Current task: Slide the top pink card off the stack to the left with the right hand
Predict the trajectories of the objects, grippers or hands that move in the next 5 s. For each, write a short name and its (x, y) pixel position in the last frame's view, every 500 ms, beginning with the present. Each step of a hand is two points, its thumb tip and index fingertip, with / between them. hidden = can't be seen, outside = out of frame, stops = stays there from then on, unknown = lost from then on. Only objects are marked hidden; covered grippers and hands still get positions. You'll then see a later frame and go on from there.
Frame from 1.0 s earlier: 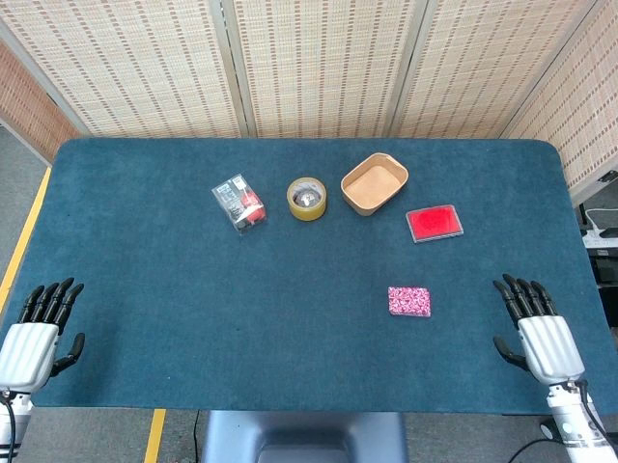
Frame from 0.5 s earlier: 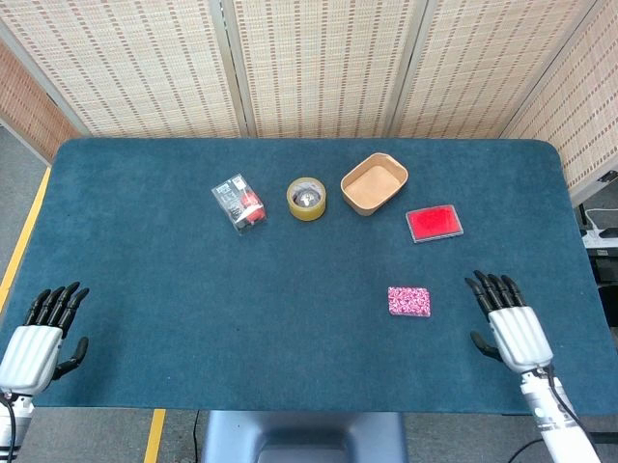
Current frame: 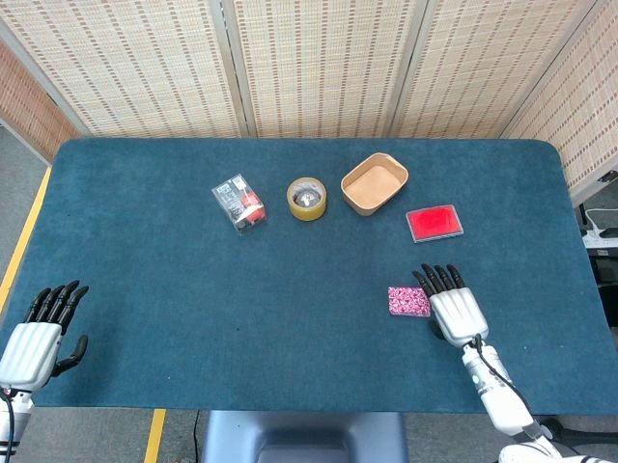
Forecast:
pink patterned card: (408, 301) (408, 301) (408, 301) (408, 301) (408, 302) (408, 301) (404, 301) (375, 309) (354, 318) stops
right robot hand: (431, 319)/(414, 272) (421, 319)/(407, 275) (416, 317)/(403, 278) (415, 316)/(402, 281) (412, 316)/(401, 282) (410, 315)/(400, 282) (406, 314)/(397, 280) (380, 323)/(367, 289) (358, 331)/(340, 293) (395, 321)/(376, 278) (409, 317)/(394, 275)

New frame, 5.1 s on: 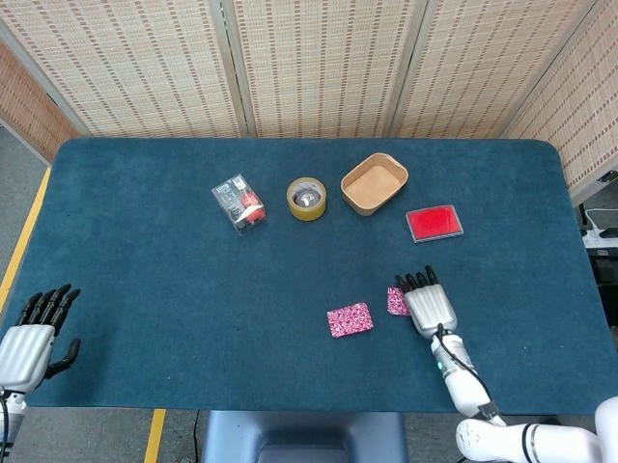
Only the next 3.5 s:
pink patterned card: (408, 302) (408, 302) (409, 303) (409, 304) (409, 303) (403, 322) (395, 353) (394, 361)
right robot hand: (410, 316)/(396, 276) (408, 315)/(396, 283) (408, 316)/(397, 285) (408, 317)/(396, 286) (408, 317)/(396, 285) (404, 336)/(390, 305) (399, 368)/(380, 338) (399, 374)/(375, 338)

